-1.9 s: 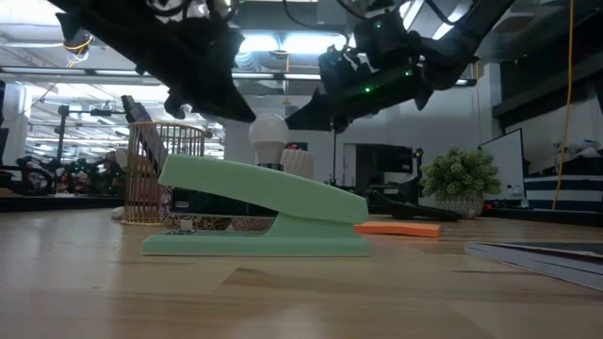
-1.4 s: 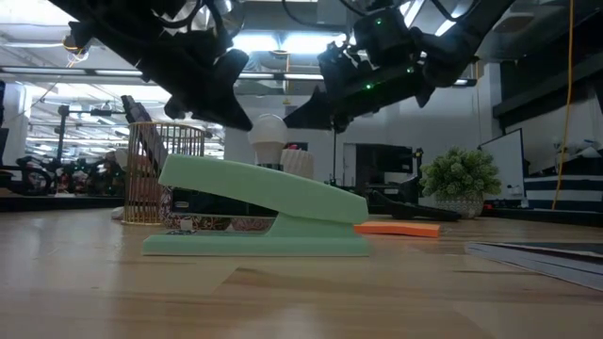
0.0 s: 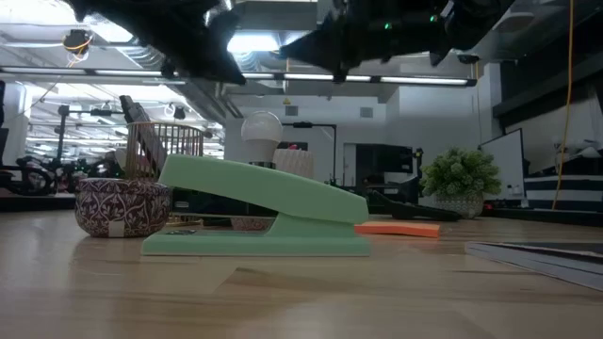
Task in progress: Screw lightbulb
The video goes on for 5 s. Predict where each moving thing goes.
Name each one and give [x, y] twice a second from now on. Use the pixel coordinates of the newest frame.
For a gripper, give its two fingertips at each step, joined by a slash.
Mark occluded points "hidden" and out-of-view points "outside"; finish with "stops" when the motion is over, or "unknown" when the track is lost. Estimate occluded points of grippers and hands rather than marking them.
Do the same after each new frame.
robot's left gripper: [245, 82]/[245, 82] [227, 26]/[227, 26] [219, 35]/[219, 35] [219, 38]/[220, 38] [213, 74]/[213, 74] [230, 107]/[230, 106] [248, 132]/[248, 132] [248, 130]/[248, 130] [242, 134]/[242, 134] [242, 101]/[242, 101] [258, 101]/[258, 101]
robot's right gripper: [283, 50]/[283, 51] [334, 29]/[334, 29] [349, 21]/[348, 21] [330, 41]/[330, 41] [293, 74]/[294, 74] [286, 110]/[286, 111] [283, 121]/[283, 121] [285, 125]/[285, 125] [289, 129]/[289, 129] [292, 102]/[292, 102] [279, 87]/[280, 88]

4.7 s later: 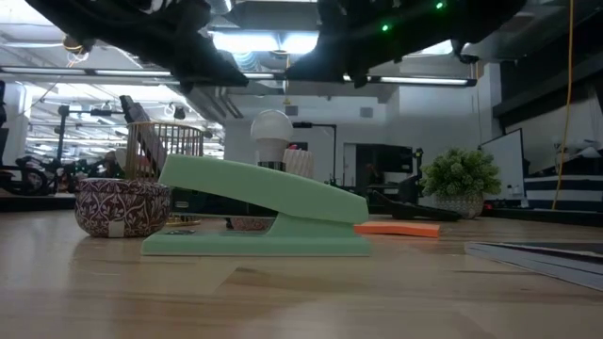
robot's left gripper: [246, 83]/[246, 82] [260, 118]/[260, 118] [259, 122]/[259, 122] [258, 121]/[258, 121] [262, 104]/[262, 104] [266, 96]/[266, 96] [269, 117]/[269, 117] [265, 123]/[265, 123] [264, 115]/[264, 115] [271, 90]/[271, 90] [272, 109]/[272, 109]
robot's right gripper: [288, 74]/[288, 74] [281, 115]/[281, 115] [288, 126]/[289, 126] [298, 130]/[298, 130] [299, 119]/[299, 119] [284, 91]/[285, 91] [287, 122]/[288, 122] [292, 129]/[293, 129] [300, 137]/[300, 137] [300, 96]/[300, 96] [284, 89]/[284, 89]

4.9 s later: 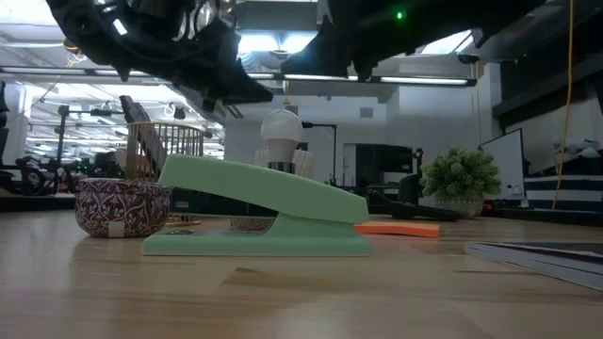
robot's left gripper: [272, 96]/[272, 96] [273, 126]/[273, 126] [265, 124]/[265, 123] [256, 120]/[256, 120] [258, 85]/[258, 85] [262, 112]/[262, 112] [264, 122]/[264, 122] [265, 121]/[265, 121] [262, 125]/[262, 125] [267, 106]/[267, 106] [270, 91]/[270, 91]
robot's right gripper: [286, 71]/[286, 71] [290, 129]/[290, 129] [300, 138]/[300, 138] [308, 144]/[308, 144] [310, 95]/[310, 95] [301, 89]/[302, 90] [294, 123]/[294, 123] [299, 130]/[299, 130] [304, 136]/[305, 136] [309, 137]/[310, 137] [305, 88]/[305, 89]

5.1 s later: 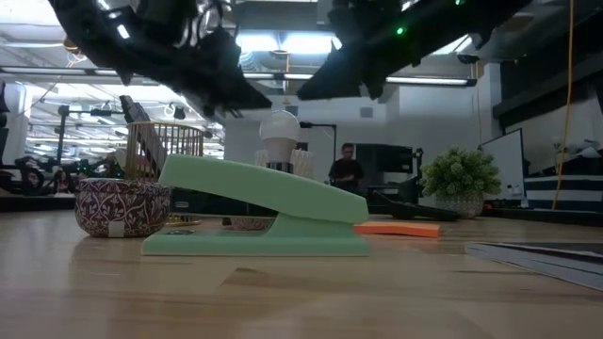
robot's left gripper: [271, 102]/[271, 102] [275, 124]/[275, 123] [274, 124]/[274, 124] [271, 122]/[271, 122] [267, 123]/[267, 123] [267, 118]/[267, 118] [280, 87]/[280, 87] [279, 115]/[279, 115] [280, 115]/[280, 115] [278, 121]/[278, 121] [278, 125]/[278, 124]
robot's right gripper: [302, 95]/[302, 95] [301, 125]/[302, 125] [303, 129]/[304, 129] [306, 131]/[307, 131] [307, 133]/[308, 133] [310, 135]/[311, 135] [312, 104]/[312, 104] [305, 107]/[306, 108] [306, 124]/[320, 132] [299, 165]/[315, 170] [292, 156]/[309, 160]

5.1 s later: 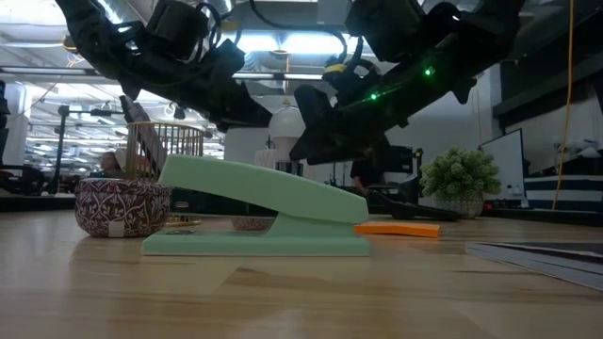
robot's left gripper: [278, 123]/[278, 123] [275, 130]/[275, 130] [267, 141]/[267, 141] [267, 87]/[267, 87] [269, 121]/[269, 121] [285, 124]/[285, 124] [274, 132]/[274, 132] [269, 134]/[269, 134] [270, 99]/[270, 99] [274, 119]/[274, 119] [272, 125]/[272, 125]
robot's right gripper: [293, 156]/[310, 160] [295, 158]/[311, 161] [299, 159]/[315, 161] [293, 161]/[308, 165] [288, 153]/[304, 157] [285, 149]/[301, 151] [286, 154]/[301, 156] stops

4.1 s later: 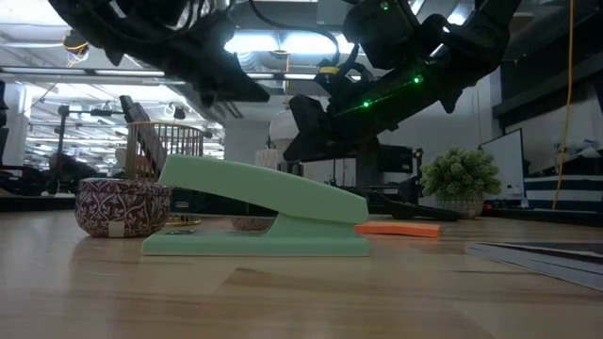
robot's left gripper: [268, 97]/[268, 97] [276, 119]/[276, 119] [272, 124]/[272, 124] [283, 100]/[283, 100] [280, 112]/[280, 112] [278, 114]/[278, 114] [275, 120]/[275, 120] [257, 139]/[257, 139] [252, 130]/[252, 130] [269, 96]/[269, 96] [271, 104]/[271, 104]

